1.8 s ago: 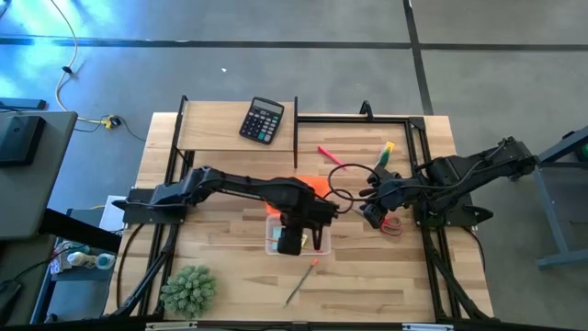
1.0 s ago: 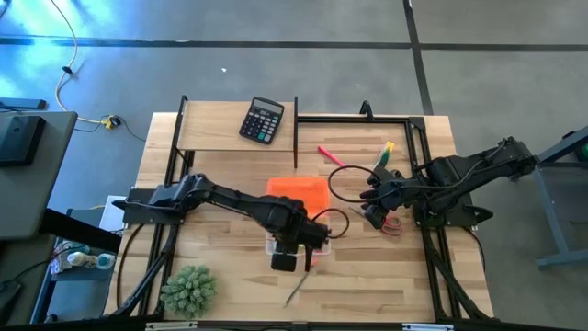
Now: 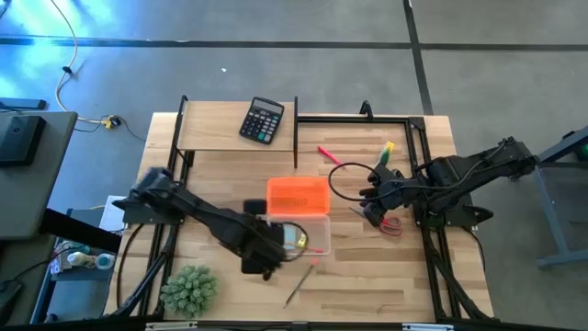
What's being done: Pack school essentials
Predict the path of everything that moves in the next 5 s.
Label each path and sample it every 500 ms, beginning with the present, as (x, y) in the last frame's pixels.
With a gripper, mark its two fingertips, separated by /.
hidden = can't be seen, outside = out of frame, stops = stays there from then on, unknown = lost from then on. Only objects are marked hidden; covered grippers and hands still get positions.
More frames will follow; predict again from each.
robot's left gripper: (263, 232)/(262, 235) (262, 224)/(262, 226) (278, 222)/(278, 232) (284, 238)/(283, 248) (284, 238)/(283, 245) (282, 238)/(281, 245) (281, 235)/(280, 242) (279, 236)/(278, 243) (278, 237)/(277, 244) (277, 240)/(277, 241) (277, 244)/(276, 245)

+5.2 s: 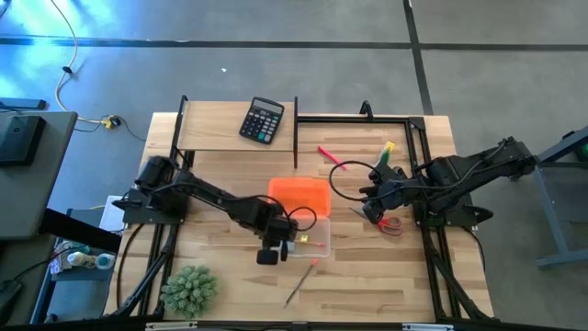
yellow pencil with pink eraser: (296, 243) (298, 234) (299, 222) (297, 222) (297, 230) stops
robot's left gripper: (279, 240)/(279, 241) (280, 235)/(280, 236) (281, 226)/(281, 228) (280, 226)/(281, 231) (280, 216)/(281, 224) (290, 200)/(290, 207) (281, 203)/(281, 207) (266, 196)/(266, 200) (266, 182)/(267, 185) (266, 178)/(267, 181) (253, 175)/(255, 179)
robot's right gripper: (361, 200)/(366, 195) (361, 200)/(366, 195) (361, 200)/(366, 195) (361, 200)/(366, 195) (361, 200)/(366, 195) (358, 196)/(362, 192) (342, 181)/(347, 177) (336, 155)/(340, 151) (341, 136)/(345, 131) (335, 121)/(341, 111) (326, 130)/(334, 120)

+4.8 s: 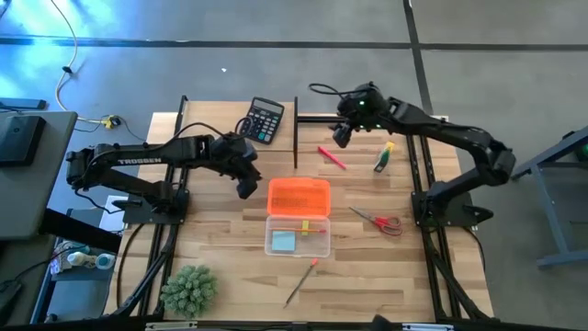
robot's left gripper: (260, 175)/(261, 178) (249, 175)/(250, 178) (245, 177)/(246, 180) stops
robot's right gripper: (329, 127)/(336, 117) (320, 126)/(327, 115) (325, 145)/(332, 135) (329, 152)/(338, 145) (328, 155)/(337, 148) (320, 150)/(328, 142) (320, 155)/(327, 146) (327, 157)/(333, 150) (329, 156)/(332, 154) stops

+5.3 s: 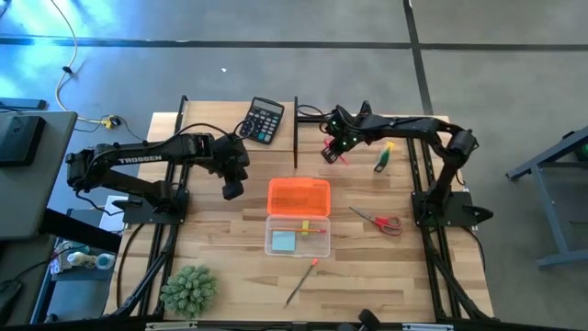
pink highlighter: (336, 152) (338, 140) (325, 147) (310, 183) (298, 219) (298, 237) (302, 241) stops
robot's left gripper: (244, 175)/(245, 179) (244, 175)/(245, 179) (241, 176)/(243, 179) (241, 179)/(242, 182) (240, 185)/(241, 188) (240, 188)/(241, 191) (240, 187)/(241, 191) (239, 182)/(241, 186) (239, 187)/(243, 195) (248, 205)/(250, 214) (252, 226)/(252, 236)
robot's right gripper: (331, 149)/(332, 149) (332, 136)/(333, 135) (322, 147)/(322, 146) (308, 184)/(308, 183) (291, 223)/(291, 222) (296, 238)/(296, 237) (296, 242)/(297, 235) (295, 246)/(298, 237) (296, 243)/(300, 236) (300, 233)/(305, 226) (305, 230)/(309, 221)

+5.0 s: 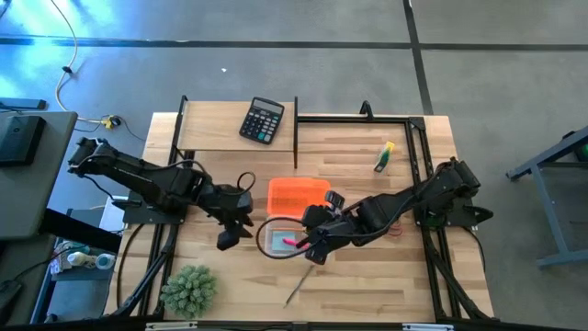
robot's left gripper: (253, 227)/(252, 236) (264, 211)/(265, 222) (262, 221)/(262, 232) (271, 235)/(271, 246) (276, 251)/(279, 262) (269, 265)/(275, 275) (267, 281)/(274, 290) (273, 296)/(278, 306) (279, 302)/(284, 312) (290, 296)/(295, 307) (289, 295)/(294, 305)
robot's right gripper: (305, 230)/(309, 221) (311, 208)/(315, 198) (330, 198)/(334, 187) (333, 190)/(337, 180) (334, 188)/(338, 178) (333, 186)/(338, 176) (332, 184)/(337, 174) (331, 179)/(337, 170) stops

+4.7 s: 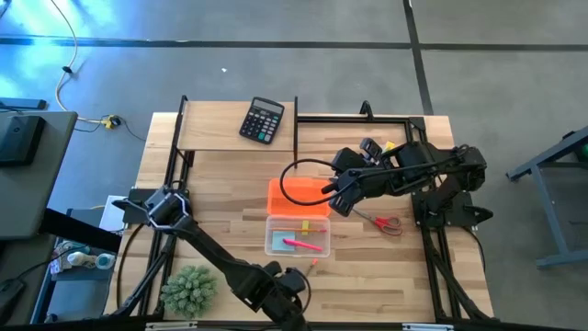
grey pencil with pink eraser: (301, 282) (301, 282) (301, 282) (301, 282) (299, 282) (298, 286) (302, 290) (307, 292) (311, 292) stops
robot's left gripper: (293, 294)/(298, 306) (288, 295)/(293, 305) (286, 297)/(291, 307) (284, 296)/(289, 306) (277, 295)/(280, 304) (277, 292)/(278, 295) (279, 294)/(279, 294) (285, 299)/(285, 299) (292, 292)/(292, 292) (299, 296)/(299, 296) (331, 298)/(331, 307)
robot's right gripper: (332, 179)/(337, 170) (332, 179)/(337, 170) (332, 179)/(337, 170) (332, 179)/(337, 170) (332, 179)/(337, 170) (332, 179)/(337, 170) (332, 179)/(337, 170) (332, 179)/(337, 170) (339, 173)/(345, 164) (343, 171)/(348, 162) (346, 169)/(351, 160)

